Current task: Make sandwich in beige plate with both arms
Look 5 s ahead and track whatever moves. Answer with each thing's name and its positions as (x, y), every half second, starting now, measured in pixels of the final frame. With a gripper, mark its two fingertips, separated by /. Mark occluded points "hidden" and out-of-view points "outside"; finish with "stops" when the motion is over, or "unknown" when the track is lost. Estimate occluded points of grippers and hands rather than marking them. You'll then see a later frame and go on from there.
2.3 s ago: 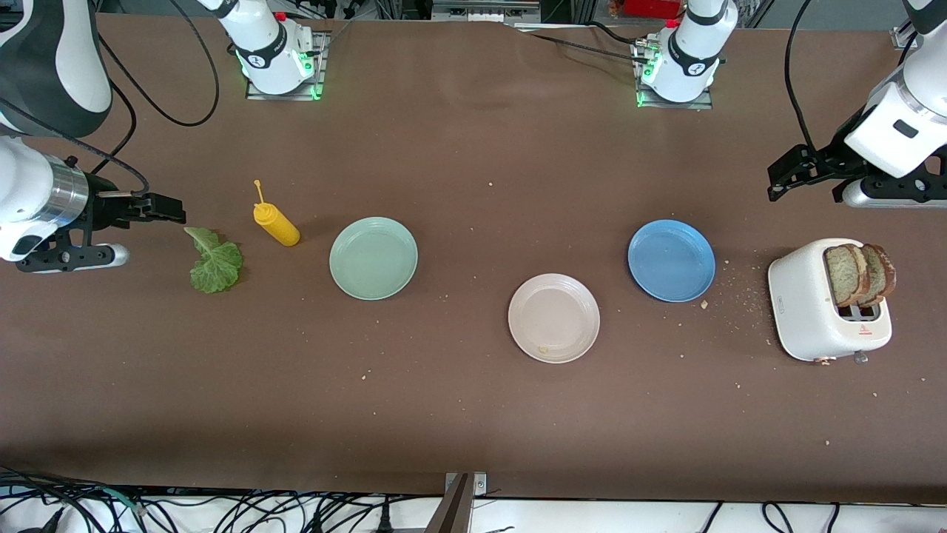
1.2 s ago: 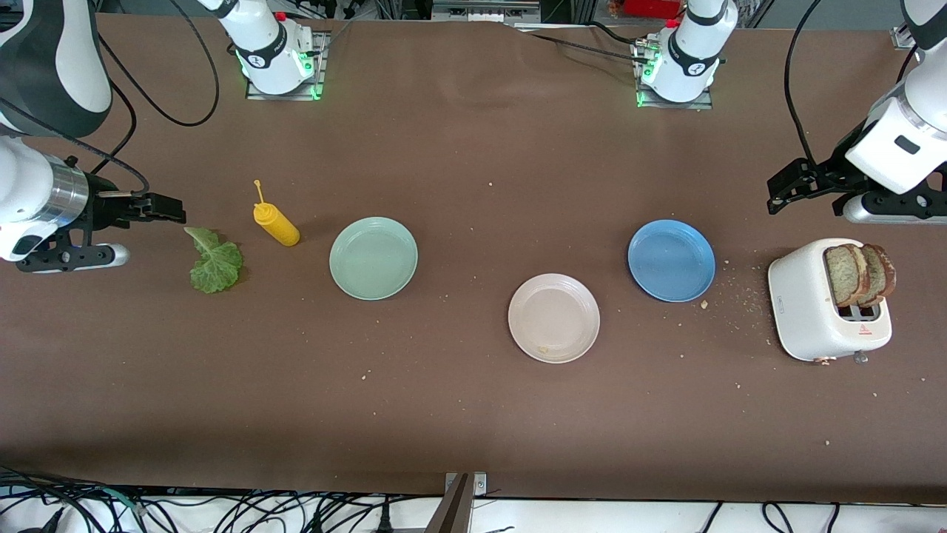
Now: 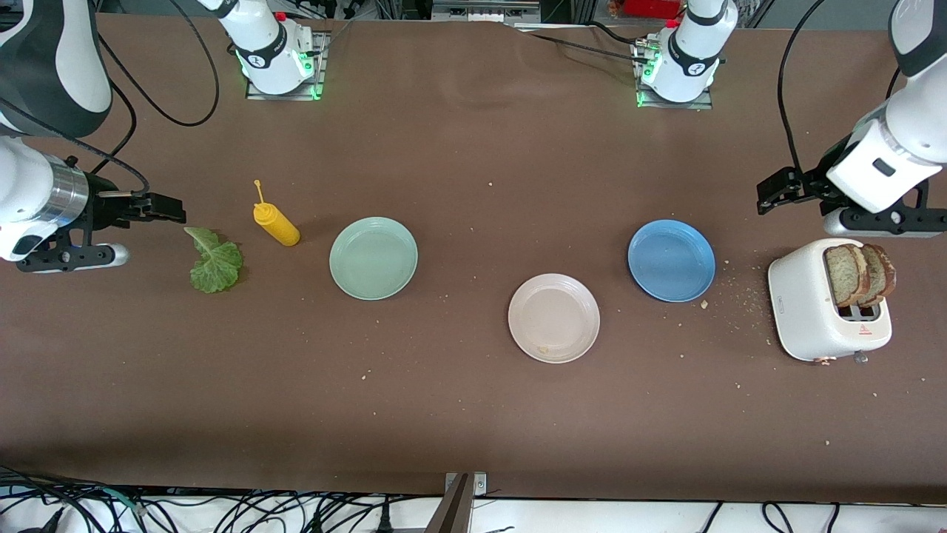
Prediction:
bread slice: (842, 277) (842, 277) (842, 277) (842, 277) (842, 277) (842, 277) (845, 276) (854, 275) (829, 278) (739, 279) (635, 267)
robot's left gripper: (761, 208)/(818, 210) (782, 218)/(839, 216) (826, 258)/(882, 258) (829, 294)/(886, 295) (830, 292)/(883, 291) (828, 280)/(870, 279) (843, 272)/(851, 271) (872, 259)/(877, 259) (854, 262)/(860, 263) (755, 267)/(759, 268) (647, 261)/(650, 262)

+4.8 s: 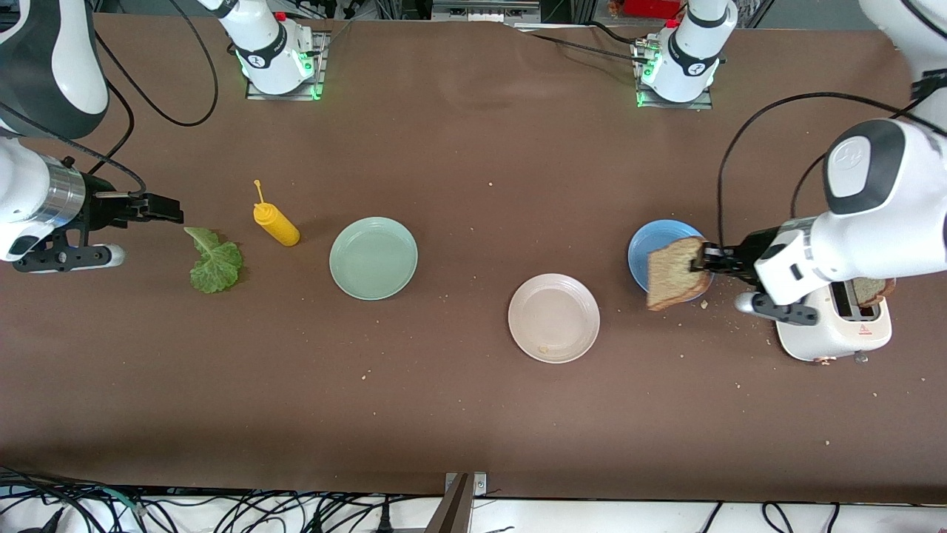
bread slice: (678, 274) (593, 277) (562, 300) (551, 298) (544, 280) stops
beige plate: (553, 318) (553, 318) (553, 318) (549, 310) (538, 288) (533, 278) stops
yellow mustard bottle: (275, 222) (275, 222) (275, 222) (275, 222) (275, 222) (275, 222) (275, 222) (275, 222) (276, 223) (280, 237) (290, 262)
robot's left gripper: (690, 265)/(693, 266) (598, 270)/(600, 271) (575, 304)/(577, 305) (571, 303)/(572, 305) (562, 283)/(563, 284) (553, 273)/(555, 275) (553, 265)/(563, 282) (583, 261)/(601, 293) (633, 270)/(665, 304) (685, 236)/(730, 267) (715, 201)/(774, 217)
robot's right gripper: (128, 222)/(179, 218) (126, 224)/(177, 218) (138, 235)/(171, 207) (183, 233)/(196, 192) (210, 234)/(210, 189) (237, 236)/(233, 194) (252, 239)/(247, 199) (264, 246)/(261, 208) (281, 252)/(279, 215) (292, 246)/(291, 226) (294, 272)/(293, 262)

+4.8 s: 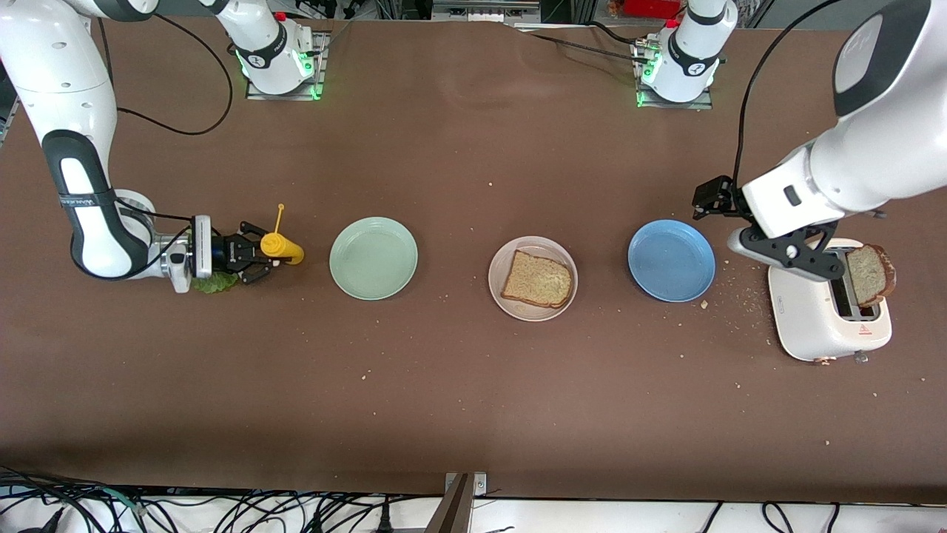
yellow mustard bottle: (281, 247) (305, 285) (350, 310) (405, 314) (434, 309) (450, 296) (453, 289) (460, 280) (456, 285) (421, 296) (376, 307)
robot's left gripper: (700, 213)/(754, 233) (749, 177)/(810, 186) (757, 188)/(818, 195) stops
robot's right gripper: (292, 257)/(291, 244) (303, 289)/(303, 283) (343, 310)/(344, 304) (375, 313)/(377, 308) (408, 306)/(411, 302) (435, 297)/(437, 293) (438, 293)/(439, 290) (444, 285)/(445, 282) (445, 285)/(446, 282) (420, 296)/(422, 292) (352, 303)/(356, 297)

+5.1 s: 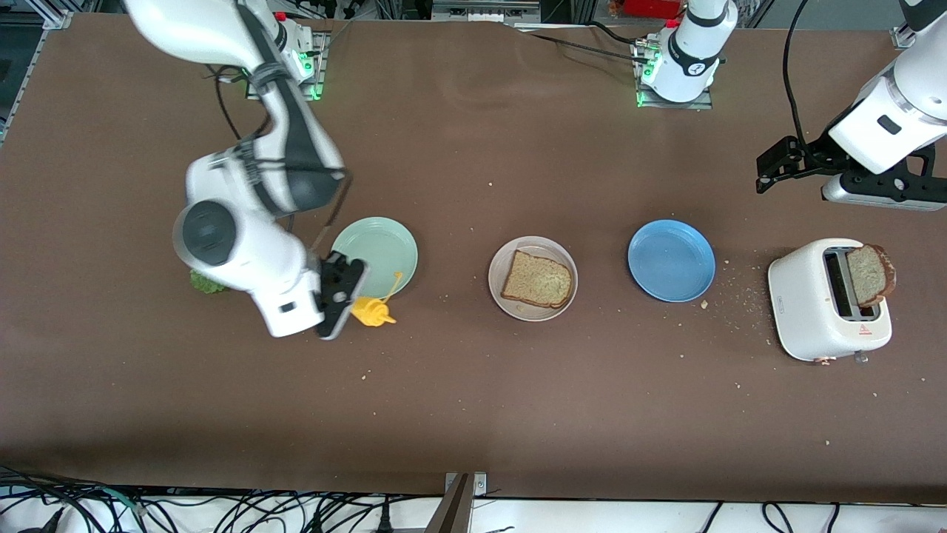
yellow mustard bottle: (367, 309) (291, 288) (267, 247) (283, 218) stops
robot's right gripper: (339, 302)/(342, 296) (282, 285)/(283, 279) (272, 249)/(271, 243) (294, 222)/(293, 217) (294, 225)/(294, 221) (297, 232)/(297, 218) (277, 255)/(275, 217) (206, 264)/(204, 223) (147, 236)/(173, 206) (149, 239)/(192, 224) (184, 254)/(220, 237)

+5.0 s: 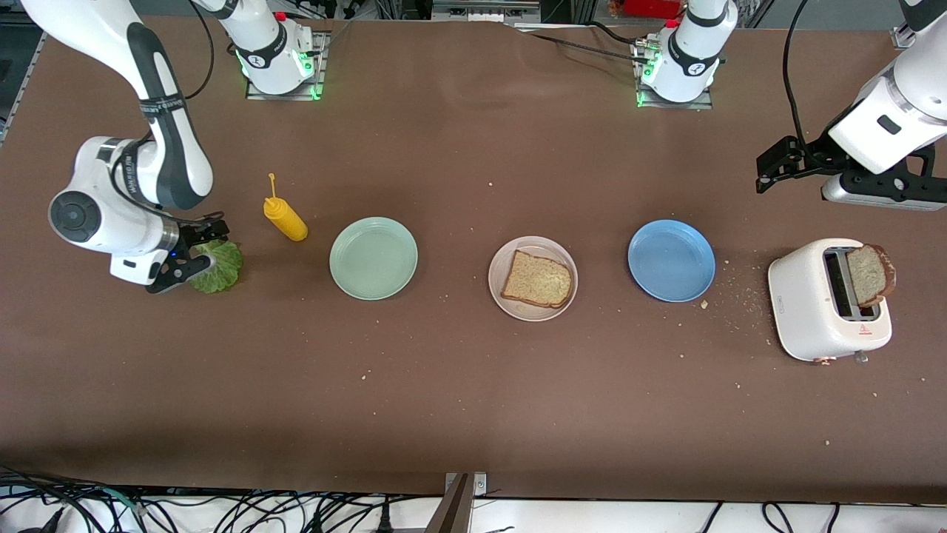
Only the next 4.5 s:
green lettuce leaf: (215, 262) (215, 262) (215, 262) (212, 268) (206, 278) (197, 291) (319, 300) (451, 308) (524, 302) (546, 293)
robot's right gripper: (185, 254)/(222, 237) (196, 259)/(228, 237) (192, 258)/(220, 236) (204, 251)/(211, 245) (191, 253)/(193, 252) (195, 263)/(198, 261) (315, 265)/(318, 264) (467, 281)/(470, 280) (529, 288)/(530, 286) (538, 282)/(540, 280)

